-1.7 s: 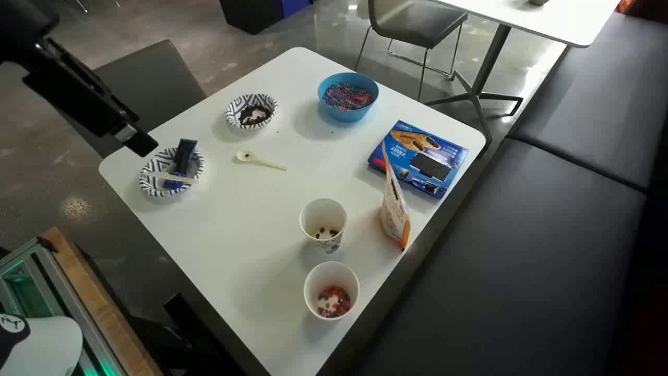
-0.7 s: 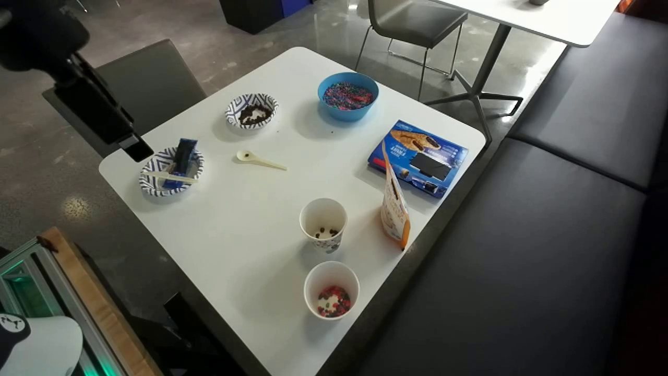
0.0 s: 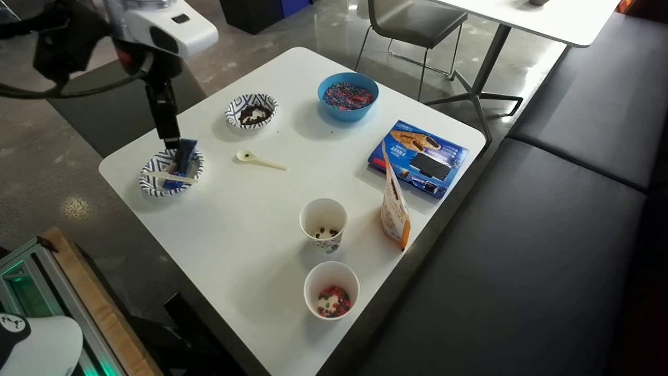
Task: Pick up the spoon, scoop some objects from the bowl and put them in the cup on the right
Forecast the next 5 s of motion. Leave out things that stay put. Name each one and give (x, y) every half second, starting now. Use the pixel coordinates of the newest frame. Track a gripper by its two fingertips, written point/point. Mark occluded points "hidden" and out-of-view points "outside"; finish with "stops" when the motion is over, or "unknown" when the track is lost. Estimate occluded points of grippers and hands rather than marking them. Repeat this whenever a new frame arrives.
cream plastic spoon: (259, 161) (259, 161) (259, 161) (259, 161) (259, 161) (259, 161) (259, 161) (259, 161) (259, 160) (257, 152) (255, 118)
gripper: (174, 148)/(168, 115) (204, 152)/(208, 119) (236, 150)/(250, 120) (251, 154)/(267, 126) (252, 157)/(267, 128) (253, 165)/(266, 136) (255, 170)/(267, 147) (257, 164)/(263, 153) (258, 162)/(261, 157) (255, 155)/(257, 151) (253, 118)/(255, 113)

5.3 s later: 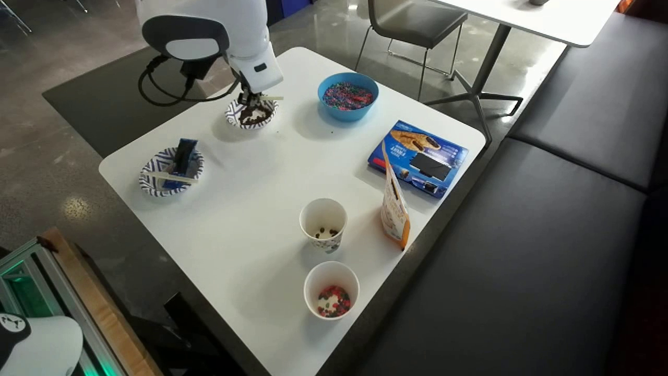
cream plastic spoon: (260, 99) (267, 99) (264, 99) (262, 98) (265, 99) (270, 104) stops
gripper: (257, 102)/(258, 97) (270, 102)/(271, 97) (272, 109)/(273, 105) (264, 100)/(264, 96) (267, 101)/(267, 96) (273, 109)/(273, 105) (269, 106)/(268, 102) (270, 104)/(269, 100) (276, 106)/(275, 102) stops

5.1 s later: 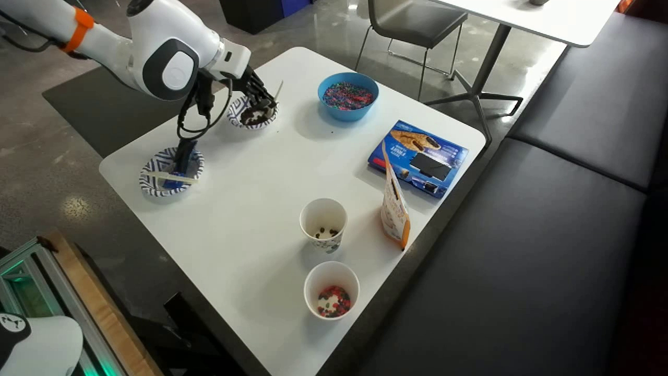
cream plastic spoon: (271, 102) (268, 102) (265, 104) (263, 106) (258, 107) (253, 107) (261, 111) (278, 119) (280, 123) (274, 123) (269, 126)
patterned paper bowl with dark pieces: (253, 112) (248, 112) (245, 112) (245, 112) (240, 113) (234, 114) (240, 117) (257, 126) (260, 130) (256, 132) (254, 132)
gripper: (275, 107)/(274, 103) (271, 107)/(270, 103) (268, 108)/(267, 104) (266, 110)/(265, 106) (264, 110)/(263, 106) (253, 110)/(252, 106) (263, 115)/(262, 111) (280, 123)/(280, 119) (284, 127)/(284, 123) (275, 128)/(274, 125) (268, 131)/(266, 127)

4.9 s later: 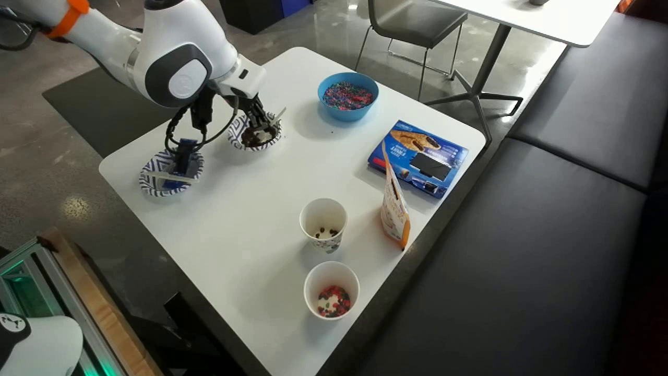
cream plastic spoon: (270, 125) (265, 126) (259, 124) (266, 124) (268, 123) (263, 124) (251, 125) (246, 128) (240, 130) (233, 135) (225, 139)
patterned paper bowl with dark pieces: (255, 132) (251, 131) (245, 129) (251, 130) (254, 128) (248, 128) (233, 129) (226, 133) (220, 136) (217, 139) (212, 142)
patterned paper bowl with wrapper: (171, 172) (171, 172) (171, 172) (171, 172) (171, 172) (171, 172) (171, 172) (171, 172) (169, 174) (166, 175) (160, 181)
blue snack wrapper: (181, 163) (181, 163) (181, 163) (181, 163) (181, 163) (181, 163) (181, 163) (181, 163) (179, 165) (176, 167) (169, 173)
pale flat plastic utensil: (172, 178) (172, 178) (172, 178) (172, 178) (172, 178) (172, 178) (172, 178) (172, 178) (170, 178) (166, 181) (160, 187)
gripper: (270, 131)/(269, 127) (264, 131)/(262, 128) (258, 130)/(257, 126) (264, 130)/(263, 127) (267, 127)/(266, 123) (264, 129)/(263, 125) (251, 132)/(249, 128) (246, 136)/(244, 132) (240, 138)/(238, 134) (231, 145)/(229, 142) (223, 150)/(221, 146)

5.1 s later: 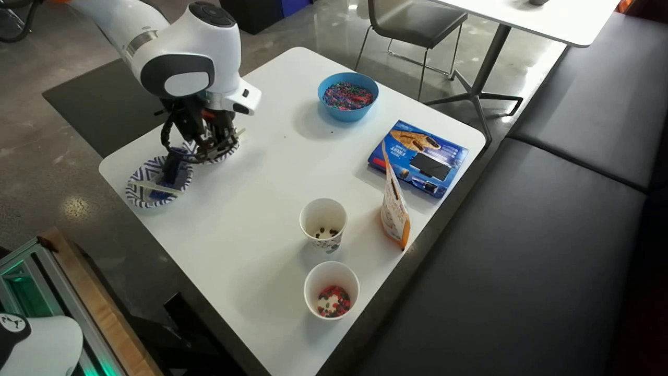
cream plastic spoon: (224, 139) (222, 134) (223, 132) (227, 134) (216, 149) (206, 160) (206, 160) (213, 161) (248, 177) (280, 192) (281, 195)
gripper: (222, 150)/(220, 147) (218, 146)/(216, 142) (218, 132)/(217, 128) (228, 138)/(227, 133) (216, 153)/(217, 147) (206, 160)/(208, 155) (207, 161)/(208, 155) (214, 159)/(216, 153) (243, 171)/(247, 165) (271, 189)/(275, 184) (270, 189)/(275, 184)

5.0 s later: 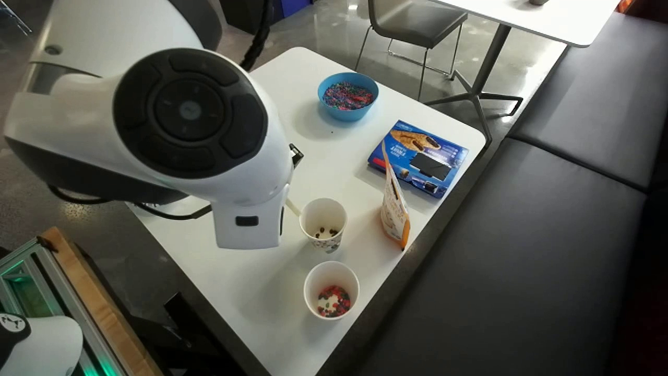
cream plastic spoon: (281, 195) (287, 208) (303, 234) (321, 248) (336, 251) (339, 246) (338, 238) (337, 230) (336, 221) (335, 212) (334, 203)
gripper: (270, 189)/(275, 184) (273, 197)/(279, 192) (288, 220)/(295, 216) (310, 231)/(317, 227) (327, 234)/(334, 229) (331, 238)/(337, 233) (329, 248)/(336, 243) (330, 243)/(336, 238) (334, 211)/(339, 205) (334, 224)/(339, 218) (333, 202)/(337, 195)

